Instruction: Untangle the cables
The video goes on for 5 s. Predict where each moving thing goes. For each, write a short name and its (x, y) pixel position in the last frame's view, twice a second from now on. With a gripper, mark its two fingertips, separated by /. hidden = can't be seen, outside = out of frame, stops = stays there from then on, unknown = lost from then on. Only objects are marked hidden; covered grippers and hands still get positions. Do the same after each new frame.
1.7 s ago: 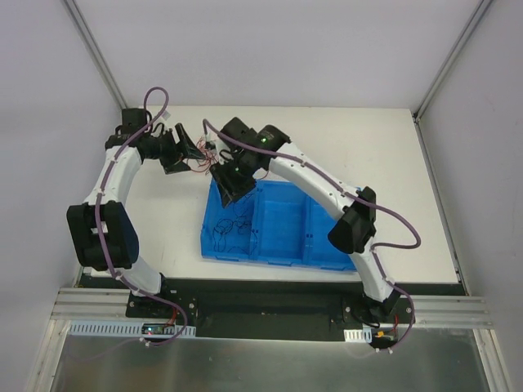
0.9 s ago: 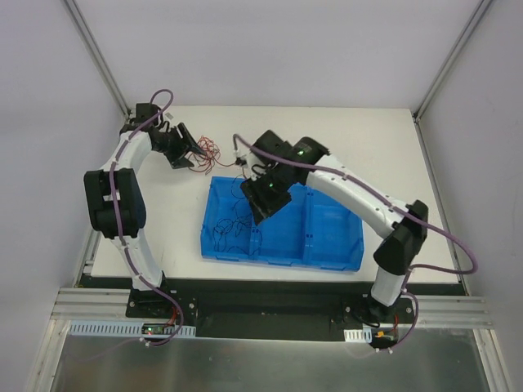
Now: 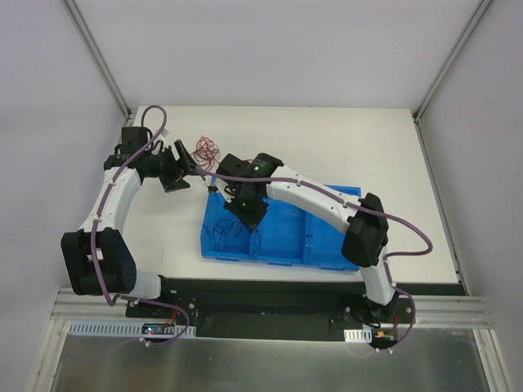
thin black cable: (236, 232) (230, 230) (231, 227) (231, 224) stops
thick red cable: (222, 163) (222, 163) (222, 163) (222, 163) (222, 163) (222, 163) (222, 163) (222, 163) (222, 163) (232, 155) (254, 148)
thin red cable: (206, 152) (206, 152) (206, 152) hidden hidden hidden hidden (206, 152) (206, 154) (218, 142) (247, 131)
dark brown cable: (208, 151) (208, 151) (208, 151) hidden hidden hidden hidden (208, 152) (208, 154) (219, 140) (249, 130)
robot's left gripper: (191, 184)/(205, 172) (191, 184)/(205, 173) (192, 185)/(206, 174) (189, 176)/(204, 166) (218, 173)/(230, 167) (223, 188)/(239, 181) (185, 139)/(196, 129) (206, 151)/(213, 140) (221, 150)/(222, 147) (231, 127)/(232, 126) (257, 113)/(257, 112)
robot's right gripper: (252, 231)/(252, 230) (217, 227)/(217, 227) (225, 205)/(225, 205) (222, 208)/(232, 200) (261, 176)/(275, 173) (266, 175)/(279, 173) (298, 177)/(312, 176) (303, 184)/(318, 184) (302, 183)/(316, 184) (277, 155)/(292, 161) (259, 127)/(270, 137)

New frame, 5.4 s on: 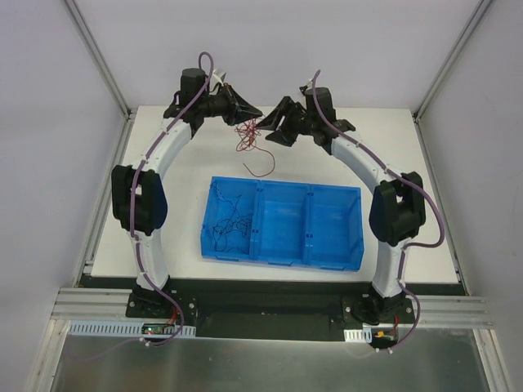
thick red cable: (253, 148) (265, 146) (268, 141) (243, 130) (184, 142) (211, 152) (262, 173) (281, 205) (281, 220) stops
thin red cable: (248, 131) (256, 131) (283, 128) (307, 130) (382, 145) (383, 148) (364, 148) stops
dark brown cable: (249, 130) (261, 127) (304, 127) (341, 127) (390, 133) (370, 139) (344, 153) stops
robot's left gripper: (262, 113)/(262, 112) (271, 114)/(271, 113) (262, 115)/(262, 114) (220, 103)/(220, 103) (181, 108)/(181, 108) (219, 91)/(219, 91) (275, 130)/(275, 129) (293, 169)/(293, 168) (297, 190)/(298, 189) (287, 187)/(301, 185) (272, 170)/(289, 173)
robot's right gripper: (256, 127)/(266, 137) (269, 132)/(269, 132) (329, 136)/(329, 136) (396, 129)/(396, 129) (410, 121)/(410, 121) (362, 134)/(363, 134) (357, 142)/(369, 147) (358, 136)/(370, 142) (359, 140)/(370, 147) (360, 135)/(371, 142) (343, 150)/(354, 155)

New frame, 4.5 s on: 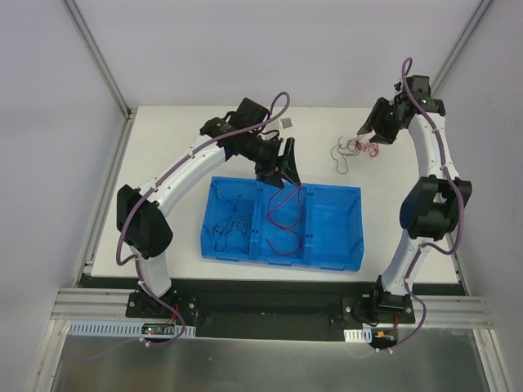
thin red cable: (364, 148) (364, 147) (363, 147) (362, 146) (359, 147) (348, 147) (303, 145) (302, 128) (287, 127) (260, 129) (218, 135)
dark brown cable: (344, 153) (346, 153) (348, 153) (350, 153) (346, 147) (337, 139) (306, 113) (294, 92) (283, 86) (285, 82) (312, 78)
robot's left gripper: (286, 187)/(301, 184) (271, 169)/(288, 173) (264, 172)/(281, 176) (262, 173)/(280, 177) (258, 174)/(276, 179) (246, 159)/(265, 160) (246, 126)/(265, 126) (265, 130)/(278, 132) (276, 133)/(284, 135) (270, 136)/(271, 136) (217, 143)/(217, 143)
robot's right gripper: (360, 134)/(370, 140) (342, 150)/(353, 155) (336, 160)/(347, 164) (358, 153)/(369, 158) (346, 161)/(350, 163) (338, 113)/(338, 113) (320, 69)/(320, 69) (299, 35)/(299, 35) (290, 18)/(290, 18) (305, 14)/(305, 14) (402, 2)/(402, 2)

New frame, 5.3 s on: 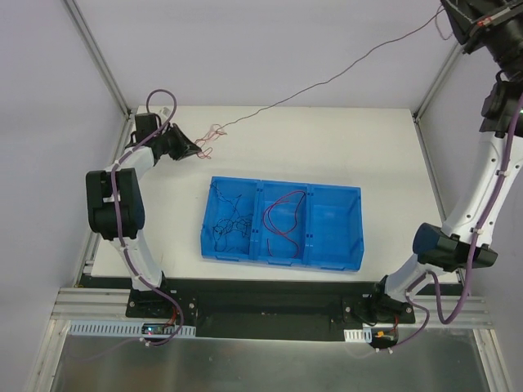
thin red cable: (210, 140) (195, 151) (181, 151) (185, 150) (187, 148) (190, 141) (199, 136) (215, 131) (246, 132) (268, 139) (277, 148)
dark brown cable: (333, 78) (358, 84) (485, 115) (406, 137) (407, 151) (407, 149) (375, 175) (341, 219) (331, 236) (331, 241) (332, 232)
robot's left gripper: (201, 149)/(201, 149) (188, 158)/(189, 158) (178, 161)/(178, 161) (185, 160)/(185, 159) (186, 158)/(187, 157) (190, 152)/(191, 151) (191, 149)/(192, 148) (211, 140)/(211, 139) (247, 142)/(248, 141) (265, 148)/(265, 148) (274, 158)/(274, 158)
robot's right gripper: outside outside (500, 6)/(500, 6) (481, 18)/(481, 18) (462, 37)/(462, 37) (447, 50)/(447, 50) (437, 61)/(437, 61) (356, 149)/(356, 149) (336, 219)/(336, 219) (323, 235)/(323, 235) (319, 170)/(336, 172)

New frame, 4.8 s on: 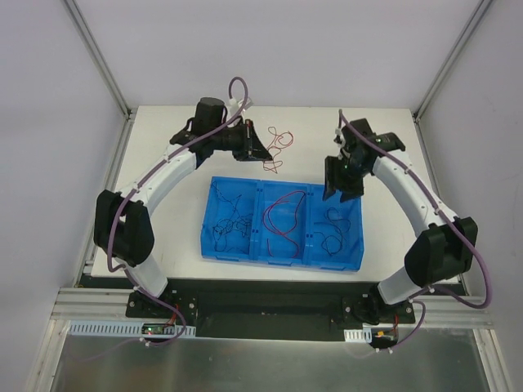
thin red cable: (277, 148) (276, 147) (274, 146) (278, 141) (278, 141) (277, 135) (283, 110) (286, 103) (277, 116) stops
robot's left gripper: (272, 157)/(272, 157) (276, 152)/(276, 152) (273, 148)/(276, 148) (254, 129)/(261, 124) (268, 126)/(275, 118) (270, 129)/(271, 127) (251, 141)/(252, 141) (246, 110)/(254, 106) (268, 115)/(270, 108) (273, 122)/(276, 115) (259, 112)/(260, 105)
robot's right gripper: (325, 199)/(340, 200) (295, 135)/(305, 141) (283, 135)/(283, 135) (279, 119)/(279, 119) (274, 123)/(274, 123) (274, 116)/(274, 116) (286, 76)/(286, 76) (286, 78)/(286, 78) (279, 92)/(279, 92) (273, 95)/(273, 95) (273, 95)/(273, 95)

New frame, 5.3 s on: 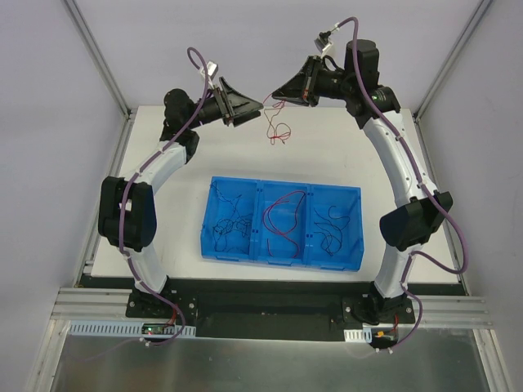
thin red cable: (277, 122) (273, 124) (266, 137) (260, 143) (257, 139) (254, 131) (252, 123) (254, 117) stops
robot's left gripper: (261, 111)/(262, 104) (268, 115)/(269, 112) (265, 118)/(265, 117) (256, 119)/(257, 119) (251, 105)/(251, 105) (252, 95)/(252, 94) (253, 93)/(253, 93) (257, 87)/(257, 87) (255, 82)/(255, 82) stops
robot's right gripper: (273, 96)/(273, 96) (270, 98)/(270, 98) (275, 97)/(286, 109) (272, 122)/(285, 136) (272, 141)/(283, 149) (263, 143)/(273, 152) (255, 139)/(266, 148) (257, 136)/(266, 141) (262, 137)/(274, 144) (252, 158)/(268, 159) (241, 153)/(258, 153)

